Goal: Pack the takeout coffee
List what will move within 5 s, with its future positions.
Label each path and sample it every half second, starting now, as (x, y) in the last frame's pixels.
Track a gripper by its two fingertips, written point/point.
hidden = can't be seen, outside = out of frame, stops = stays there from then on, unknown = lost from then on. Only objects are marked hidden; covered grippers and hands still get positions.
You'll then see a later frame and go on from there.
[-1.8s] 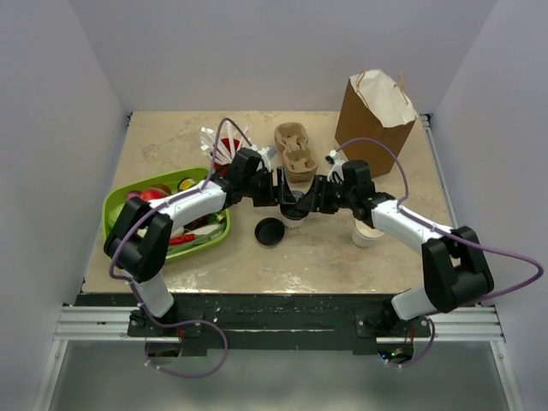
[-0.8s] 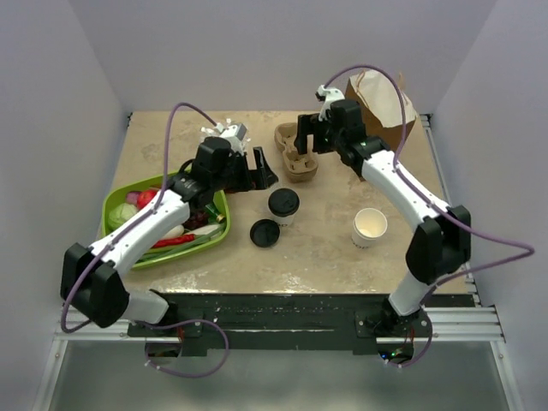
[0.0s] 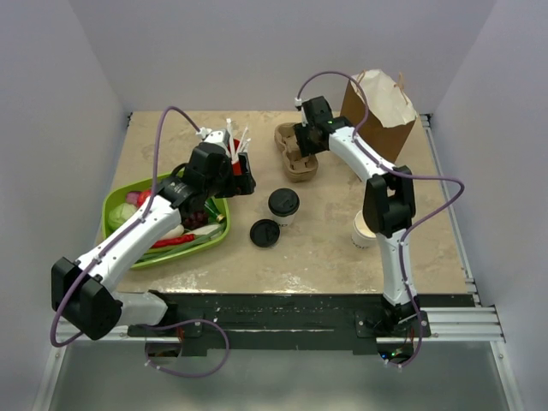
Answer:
brown pulp cup carrier: (295, 151) (295, 151) (295, 151) (295, 150) (295, 148) (294, 128) (317, 164) (324, 179) (361, 149) (410, 128) (401, 130)
robot's left gripper: (225, 185)/(254, 183) (226, 187)/(255, 185) (227, 188)/(256, 186) (228, 189)/(257, 187) (228, 189)/(257, 187) (228, 189)/(257, 187) (232, 185)/(260, 184) (238, 183)/(266, 182) (278, 135)/(304, 132) (341, 120)/(367, 114) (339, 126)/(366, 118)
robot's right gripper: (306, 153)/(319, 148) (309, 153)/(316, 151) (309, 153)/(315, 151) (312, 152)/(313, 152) (313, 148)/(313, 148) (314, 130)/(315, 130) (338, 173)/(338, 173) (345, 192)/(345, 192) (382, 164)/(383, 164) (422, 153)/(422, 153) (415, 154)/(415, 154)

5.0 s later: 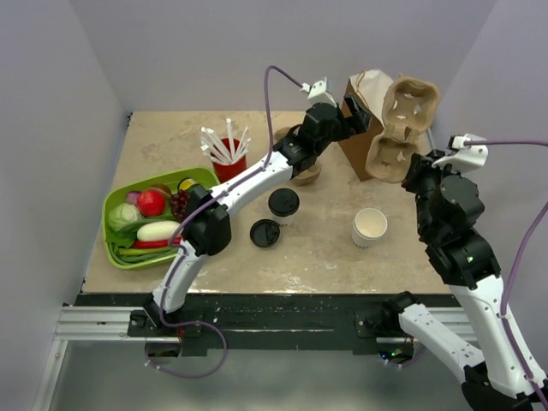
brown pulp cup carrier: (402, 130) (380, 125) (359, 123) (316, 121) (271, 122) (248, 140) (240, 151) (240, 152) (241, 155) (245, 156) (259, 150)
brown paper bag: (374, 123) (374, 123) (374, 123) (374, 123) (374, 123) (372, 127) (360, 137) (345, 158) (344, 178) (340, 189) (339, 190)
robot's left gripper: (343, 123)/(369, 115) (304, 117)/(329, 116) (335, 155)/(345, 158) (324, 155)/(325, 156) (260, 154)/(261, 154) (236, 180)/(238, 180) (231, 182)/(232, 182) (231, 184)/(232, 184) (231, 186)/(232, 186) (234, 187)/(235, 187) (246, 181)/(248, 181)
robot's right gripper: (415, 153)/(416, 153) (390, 159)/(390, 159) (377, 140)/(378, 140) (360, 130)/(388, 132) (360, 106)/(390, 103) (364, 131)/(375, 126) (364, 126)/(365, 126) (333, 161)/(333, 161) (327, 175)/(327, 175) (311, 186)/(325, 184) (297, 164)/(311, 150)

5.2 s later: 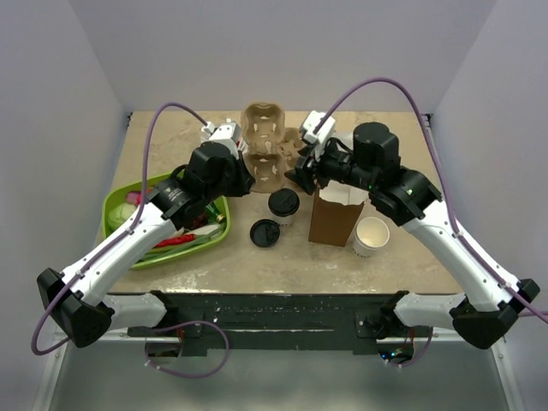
brown pulp cup carrier: (264, 147) (280, 158) (279, 158) (293, 148) (329, 122) (341, 114) (333, 127) (326, 141) (327, 152) (330, 165) (330, 176)
brown paper bag: (339, 190) (339, 190) (339, 190) (339, 190) (339, 190) (339, 190) (331, 193) (325, 194) (323, 197) stops
robot's left gripper: (252, 179)/(254, 179) (263, 188)/(264, 189) (261, 189)/(263, 189) (252, 183)/(274, 187) (235, 165)/(265, 171) (295, 154)/(322, 162) (313, 151)/(317, 152) (313, 151)/(314, 151) (313, 154)/(314, 155) (316, 159)/(316, 159) (318, 162)/(318, 162)
robot's right gripper: (286, 172)/(298, 151) (273, 166)/(277, 139) (272, 164)/(274, 150) (273, 157)/(275, 145) (307, 125)/(318, 114) (342, 111)/(353, 108) (337, 121)/(344, 118) (327, 135)/(332, 130) (326, 144)/(331, 140) (336, 162)/(342, 156) (332, 174)/(338, 167)

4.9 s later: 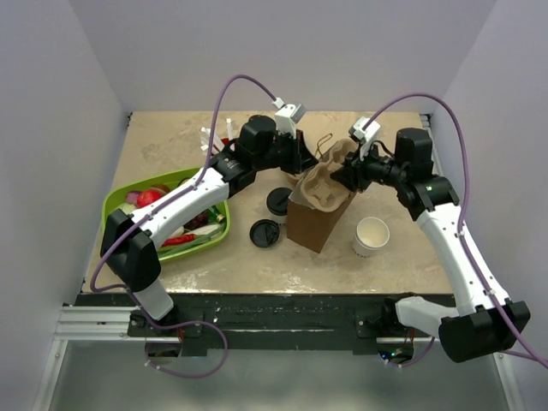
brown pulp cup carrier: (330, 176) (330, 174) (329, 171) (326, 180) (326, 189) (325, 193) (326, 197) (329, 202) stops
robot's right gripper: (333, 174)/(339, 167) (333, 170)/(339, 164) (333, 166)/(340, 162) (331, 177)/(338, 171) (327, 186)/(332, 178) (322, 192)/(327, 185) (321, 195)/(326, 187) (320, 201)/(332, 188) (325, 186)/(345, 171) (325, 166)/(349, 152) (320, 170)/(344, 150)

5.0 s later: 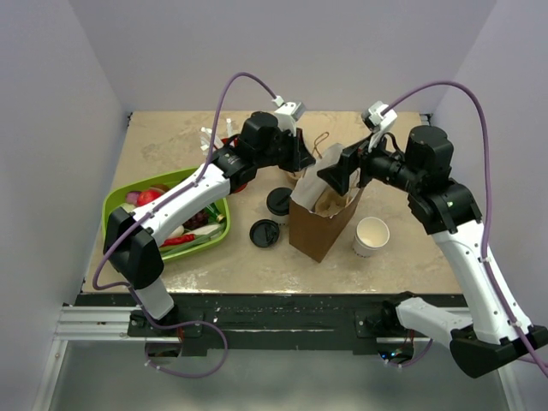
robot's left gripper: (314, 160)/(314, 160) (312, 159)/(313, 159) (302, 156)/(303, 156) (302, 155)/(302, 155) (284, 154)/(313, 149) (229, 170)/(259, 165) (215, 211)/(245, 205) (186, 218)/(215, 206) (253, 191)/(278, 191) (255, 205)/(278, 200) (263, 209)/(278, 203)
robot's right gripper: (319, 171)/(342, 151) (314, 181)/(338, 164) (336, 153)/(369, 146) (363, 137)/(397, 141) (366, 143)/(403, 145) (333, 144)/(365, 124) (254, 191)/(272, 159) (265, 200)/(281, 171) (310, 177)/(344, 157) (339, 173)/(377, 162) (340, 175)/(378, 166)

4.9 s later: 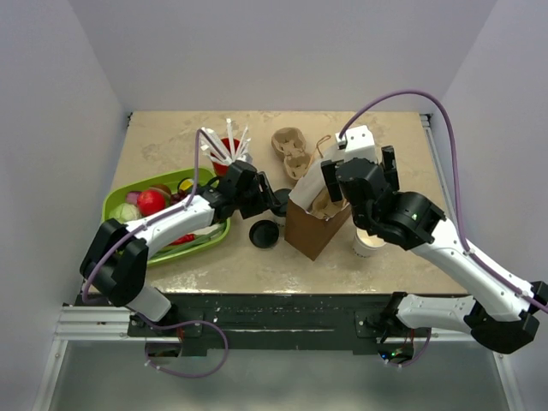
white coffee cup with black lid: (284, 207) (285, 204) (285, 201) (286, 201) (287, 200) (288, 197) (289, 193) (289, 191) stops
robot's left gripper: (263, 210)/(279, 204) (267, 198)/(278, 195) (262, 192)/(280, 189) (265, 208)/(281, 199) (271, 208)/(282, 200) (276, 204)/(285, 198) (274, 194)/(282, 189) (274, 181)/(285, 179) (272, 182)/(283, 178) (273, 190)/(290, 183) (280, 189)/(291, 184)
robot's right gripper: (341, 175)/(379, 166) (339, 174)/(377, 165) (343, 175)/(382, 166) (346, 176)/(385, 168) (352, 177)/(392, 169) (352, 178)/(392, 170) (354, 177)/(394, 170) (358, 176)/(399, 169) (361, 175)/(401, 169) (362, 173)/(403, 168) (365, 172)/(406, 167)

